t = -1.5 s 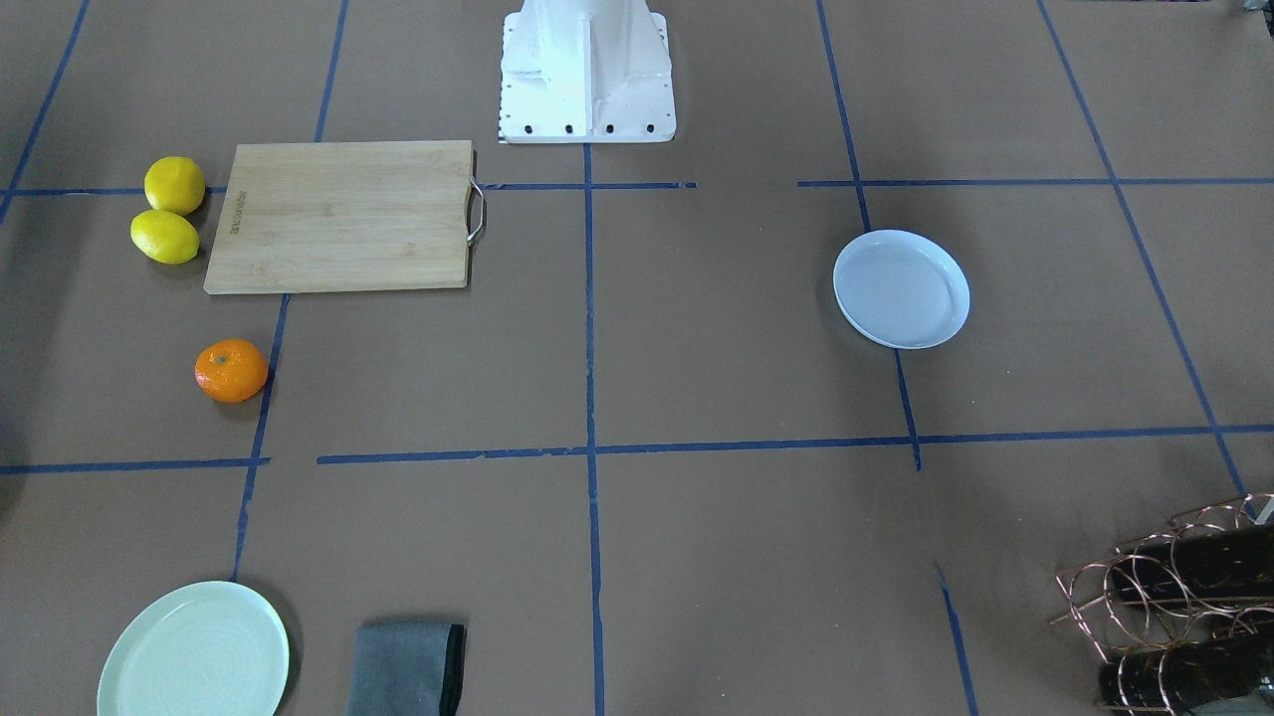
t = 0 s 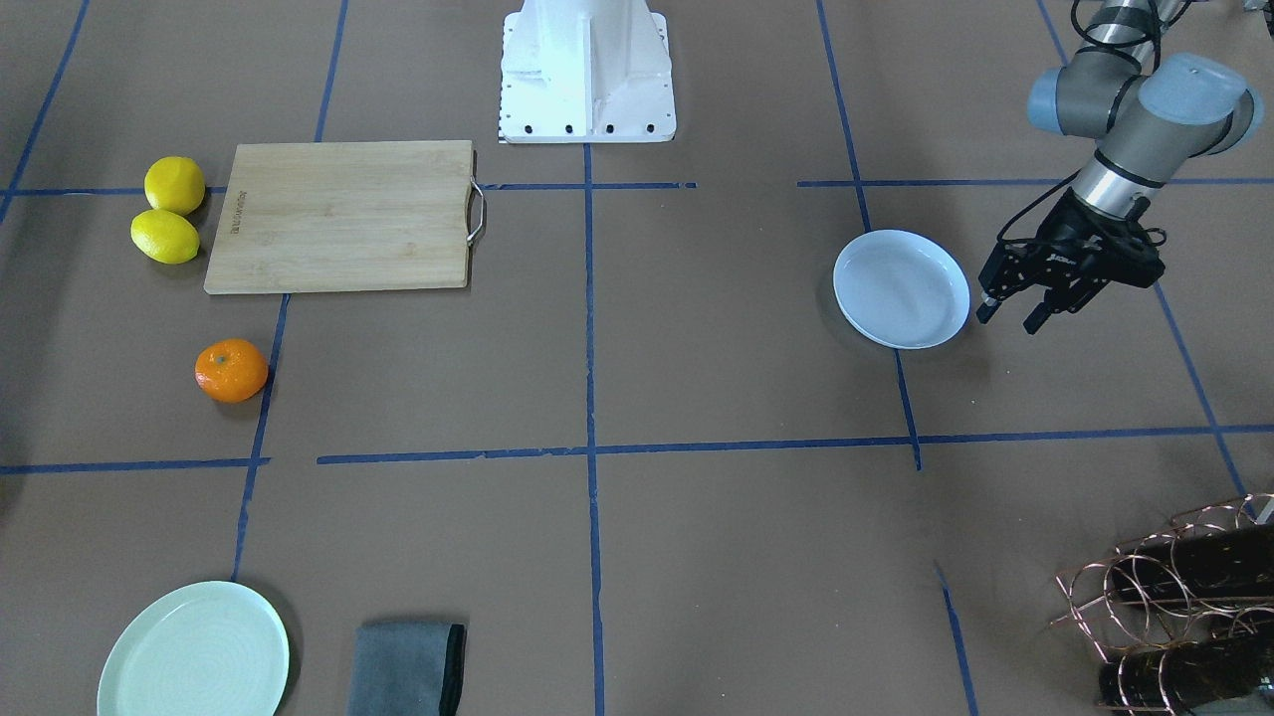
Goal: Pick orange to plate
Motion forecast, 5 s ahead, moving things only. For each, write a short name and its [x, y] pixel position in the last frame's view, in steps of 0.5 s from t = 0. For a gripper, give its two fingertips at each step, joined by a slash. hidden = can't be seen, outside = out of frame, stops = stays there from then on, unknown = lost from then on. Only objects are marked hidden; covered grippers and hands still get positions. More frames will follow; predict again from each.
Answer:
pale blue plate: [902, 288] [895, 291] [889, 294] [819, 317] [733, 345] [660, 360] [596, 368] stops
robot's left gripper: [1022, 331]/[978, 321] [981, 324]/[943, 315] [957, 319]/[938, 315] [931, 309]/[930, 309] [835, 344]/[833, 344] [694, 374]/[692, 373] [663, 377]/[661, 377] [674, 373]/[647, 367] [834, 364]/[761, 336] [1208, 340]/[1117, 307] outside

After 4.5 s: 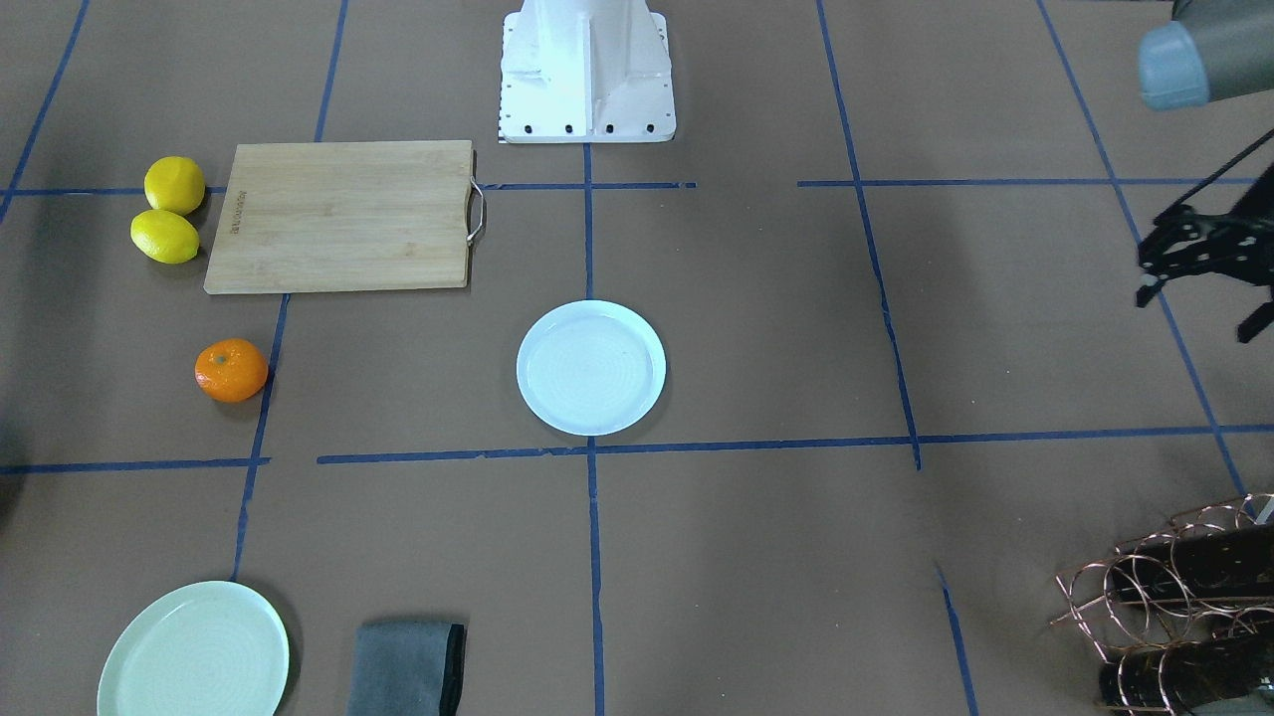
orange: [231, 370] [231, 370] [231, 370] [231, 370] [231, 370] [231, 370] [240, 370] [259, 371] [350, 368] [493, 360] [583, 356]
robot's left gripper: [1234, 337]/[1142, 304] outside outside stops
robot's right gripper: outside outside [27, 332]/outside [201, 339]/[119, 358] [260, 352]/[182, 366] [261, 358]/[183, 371] [273, 363]/[197, 376] [277, 371]/[212, 383] [416, 368]/[352, 377] [583, 361]/[521, 362] [612, 363]/[554, 360]

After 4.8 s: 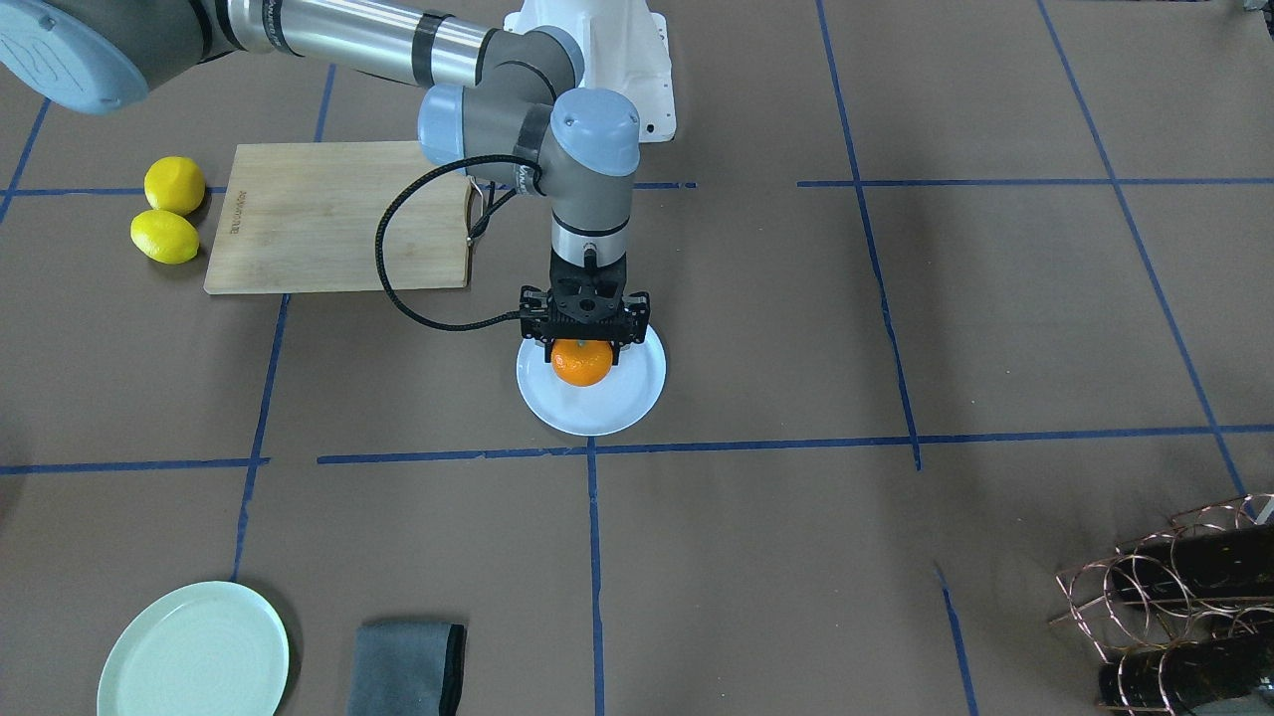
robot's right gripper: [611, 363]/[552, 361] [612, 364]/[555, 359] [634, 358]/[565, 353] [553, 372]/[473, 376] [232, 377]/[125, 405] outside outside outside outside stops

